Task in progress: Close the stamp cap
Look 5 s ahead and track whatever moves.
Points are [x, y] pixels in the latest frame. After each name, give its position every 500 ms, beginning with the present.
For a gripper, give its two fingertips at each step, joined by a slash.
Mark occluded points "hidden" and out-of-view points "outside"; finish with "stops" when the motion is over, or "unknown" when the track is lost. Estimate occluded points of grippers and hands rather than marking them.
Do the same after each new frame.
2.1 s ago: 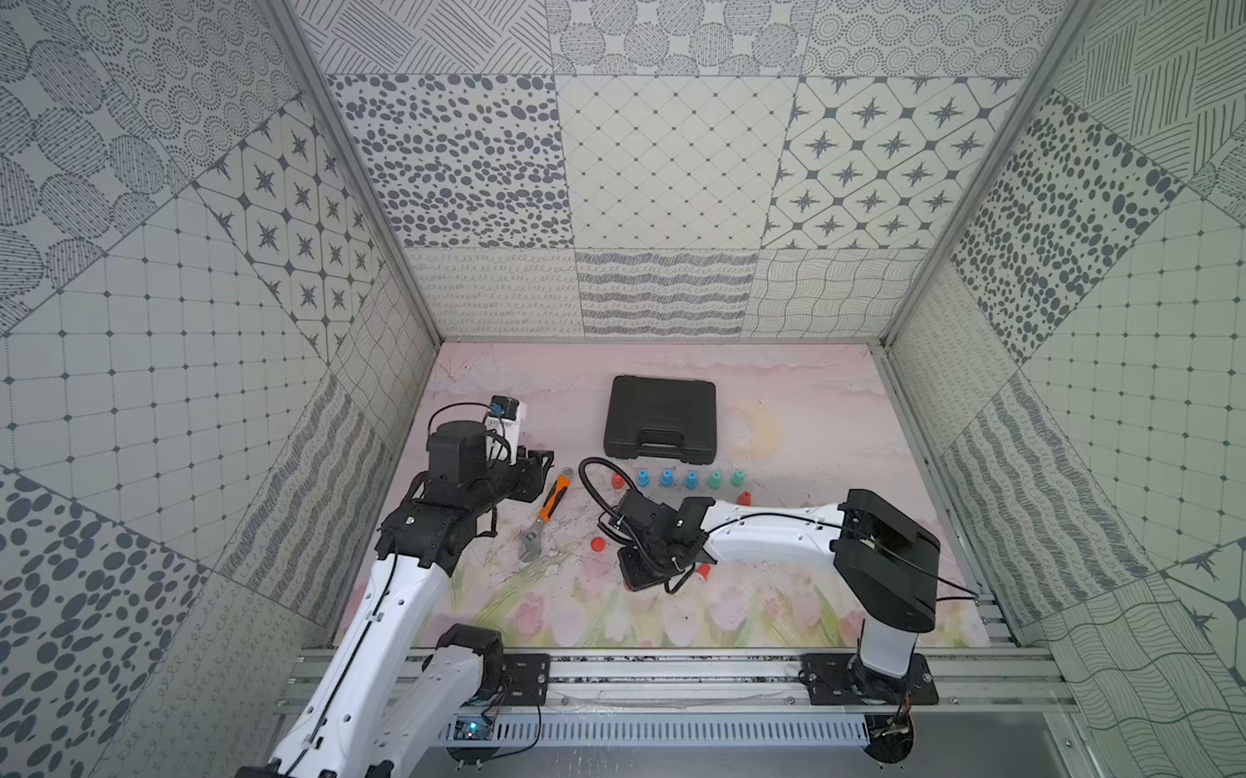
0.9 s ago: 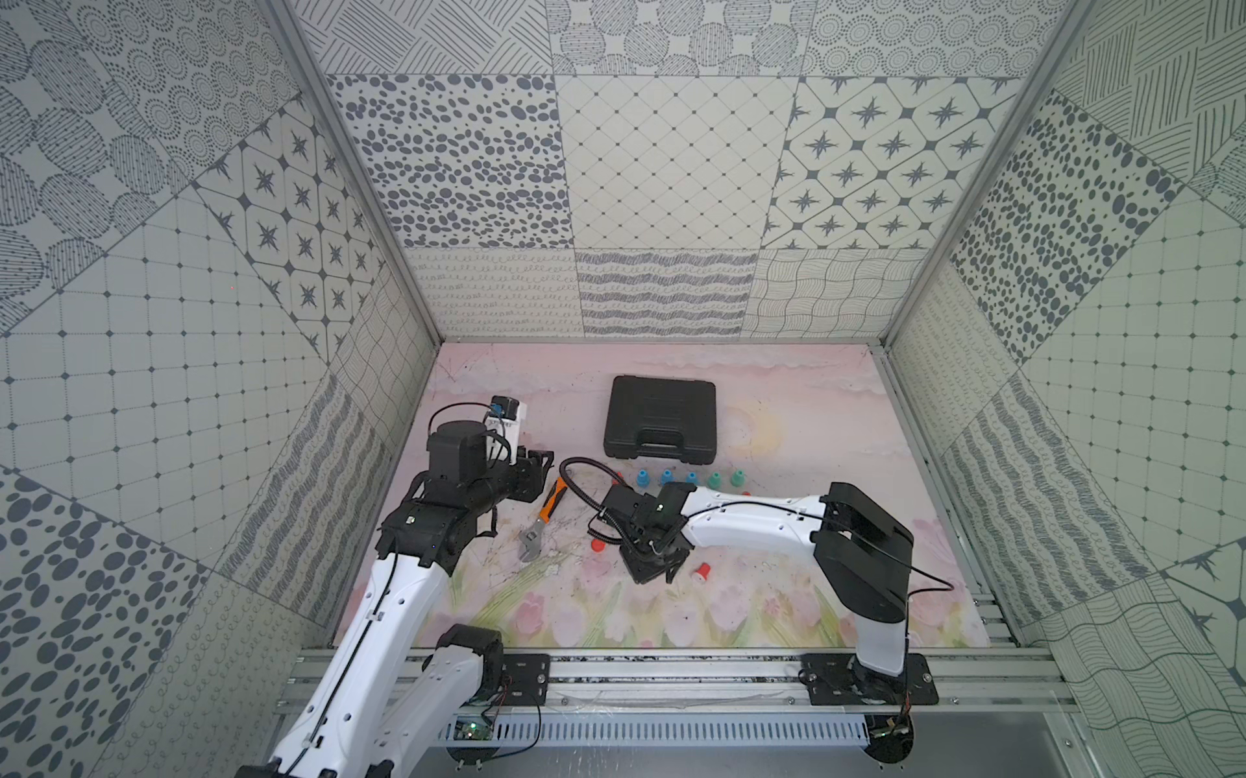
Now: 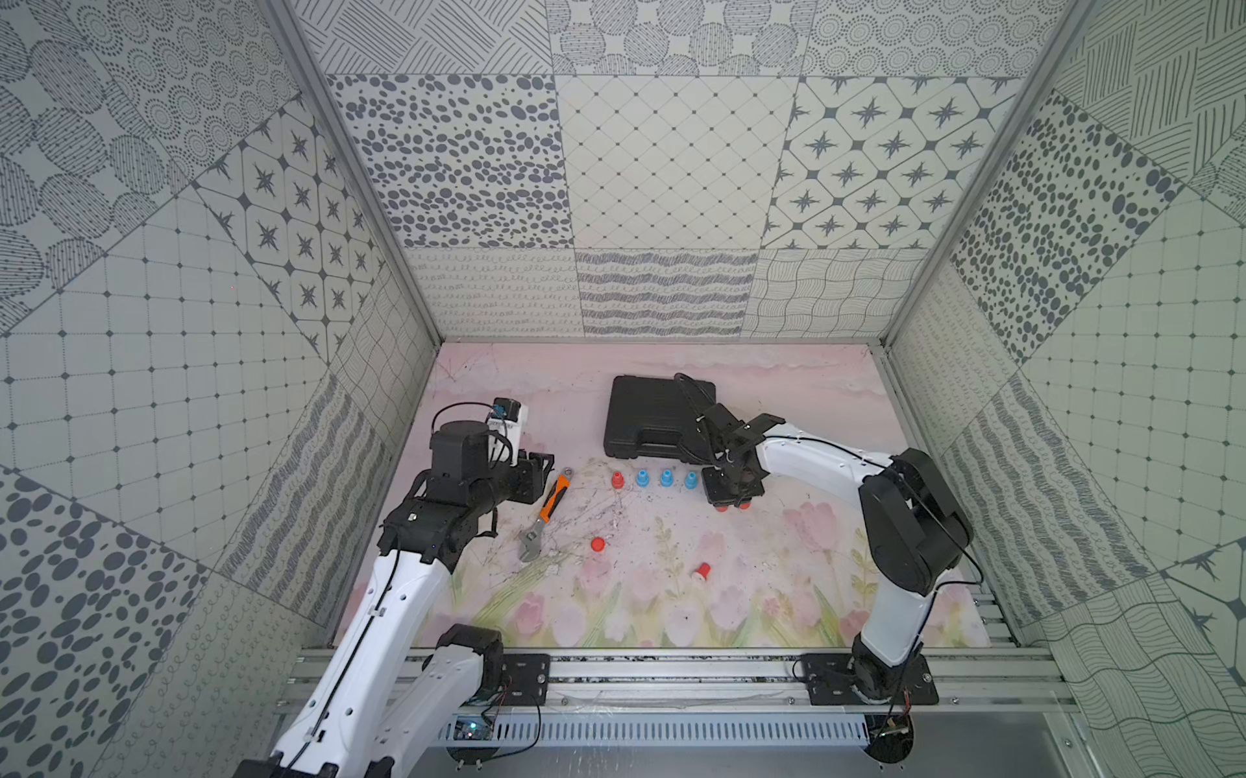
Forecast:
robot's left gripper: [527, 455]/[552, 459] [527, 455]/[553, 459] [527, 455]/[553, 459] [527, 455]/[553, 459] [527, 455]/[553, 459] [527, 455]/[553, 459] [527, 455]/[553, 459] [535, 458]/[560, 462] [600, 460]/[622, 467] [651, 464]/[670, 470] [662, 463]/[679, 466]
robot's right gripper: [718, 502]/[726, 500] [712, 500]/[722, 498] [710, 494]/[729, 490] [714, 500]/[732, 501] [702, 559]/[719, 568] [696, 562]/[711, 573] [696, 566]/[705, 572] [698, 555]/[704, 561] [685, 484]/[690, 492] [678, 463]/[681, 472] [676, 455]/[678, 463]

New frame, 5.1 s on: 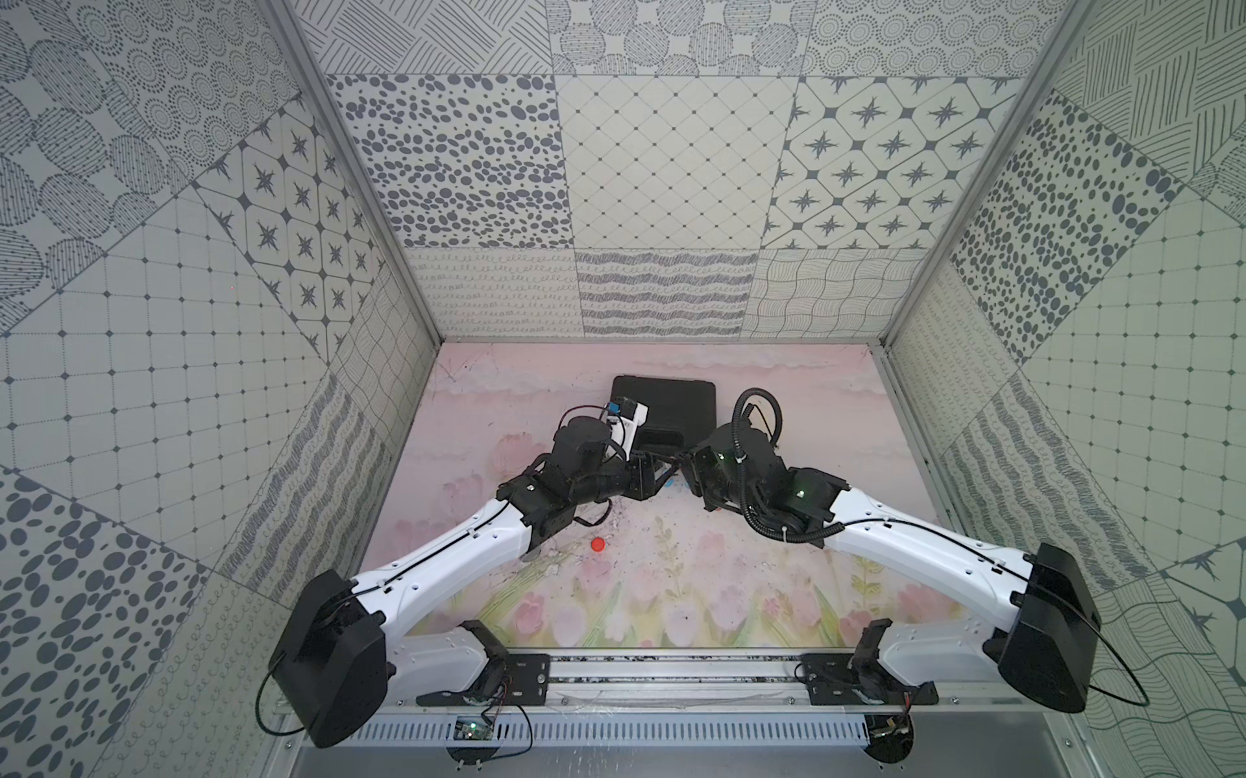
small red stamp: hidden [672, 457] [672, 457] hidden [664, 430] [664, 450] [664, 470] [664, 482] [660, 482] [637, 482] [609, 501]
robot's left gripper: [664, 463]/[679, 466] [668, 459]/[681, 462] [671, 457]/[680, 459] [669, 450]/[678, 453] [659, 437]/[666, 439] [664, 463]/[664, 467] [661, 483]/[659, 488] [660, 486]/[657, 491] [659, 481]/[656, 489] [610, 443]/[620, 452] [554, 440]/[575, 445]
robot's right gripper: [676, 454]/[679, 463] [675, 448]/[677, 457] [674, 447]/[676, 455] [671, 432]/[678, 450] [691, 424]/[706, 416] [694, 492]/[698, 450] [664, 503]/[663, 474] [659, 496]/[659, 479] [659, 492]/[659, 477] [634, 493]/[636, 481] [605, 506]/[611, 499]

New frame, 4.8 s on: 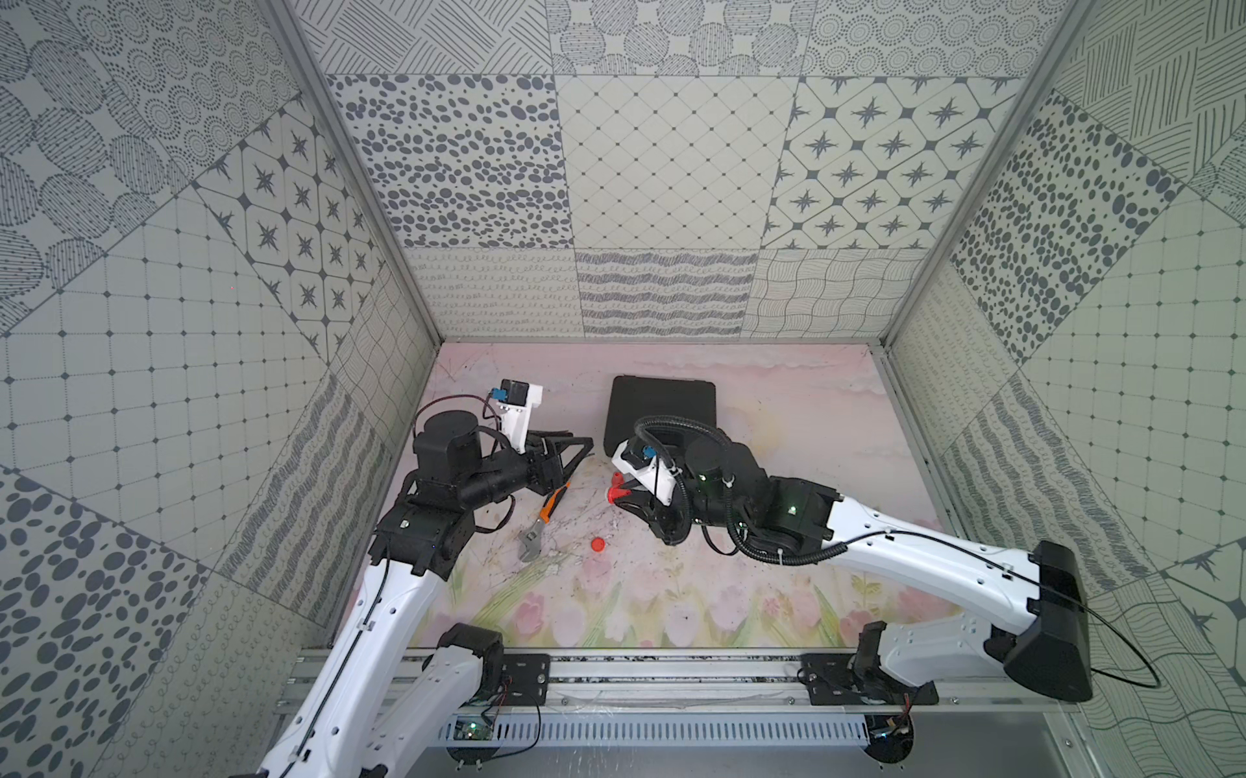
small red stamp: [619, 494] [594, 512] hidden hidden hidden hidden hidden hidden [654, 531] [693, 500] [693, 500]
round red stamp cap: [598, 545] [598, 545] [598, 545] [598, 545] [598, 545] [598, 545] hidden hidden [654, 535] [693, 504] [693, 504]
robot's left gripper: [573, 437]/[591, 442] [528, 441]/[553, 445] [504, 446]/[531, 450] stops
robot's right gripper: [615, 501]/[620, 491] [591, 514]/[598, 510] [585, 533]/[593, 530] [591, 540]/[598, 537] [592, 543]/[600, 540] [595, 542]/[603, 540] [631, 548]/[638, 544] [637, 553]/[644, 548] [657, 530]/[665, 526] [689, 501]/[697, 499] [687, 502]/[702, 497]

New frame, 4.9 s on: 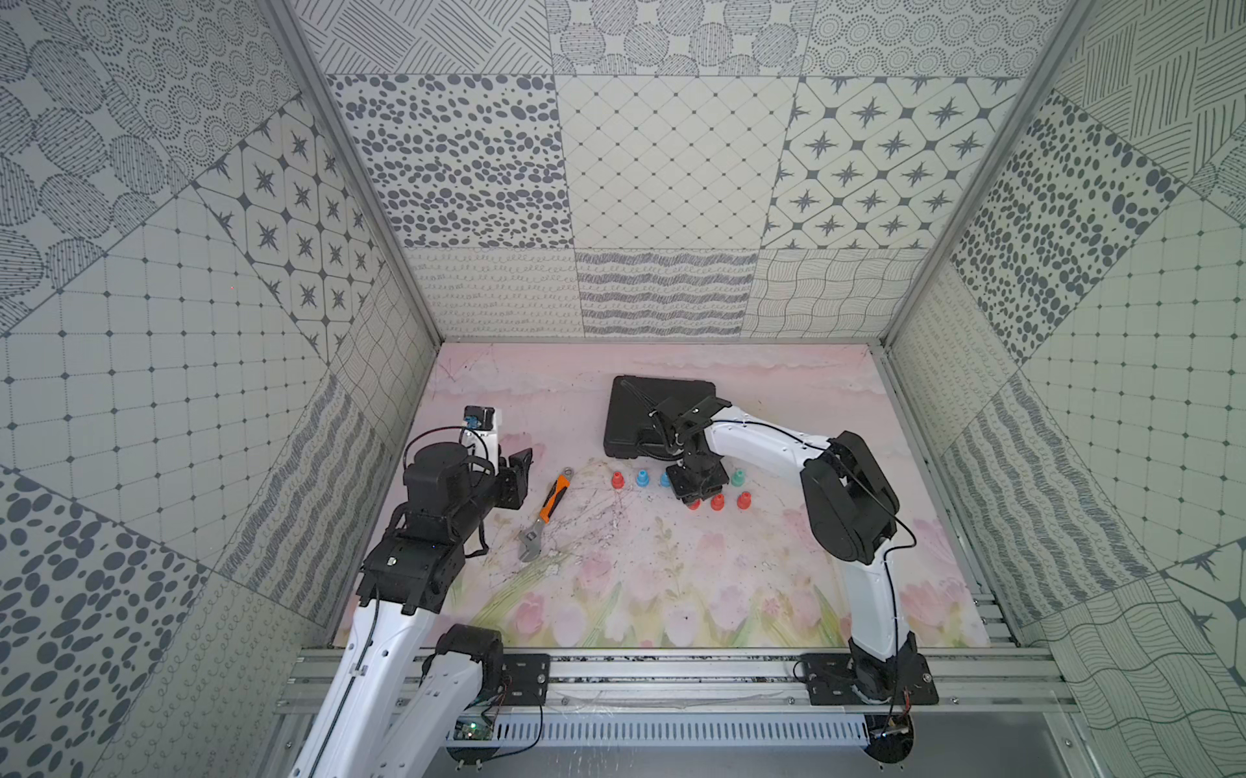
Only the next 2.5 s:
robot's left gripper: [501, 449]/[530, 452] [502, 449]/[535, 453] [502, 452]/[552, 450] [488, 482]/[537, 478] [486, 467]/[533, 465] [489, 455]/[534, 453]
robot's right gripper: [687, 502]/[701, 498] [696, 470]/[725, 463] [760, 456]/[809, 457] [803, 469]/[851, 475] [803, 436]/[849, 440] [795, 439]/[840, 441]

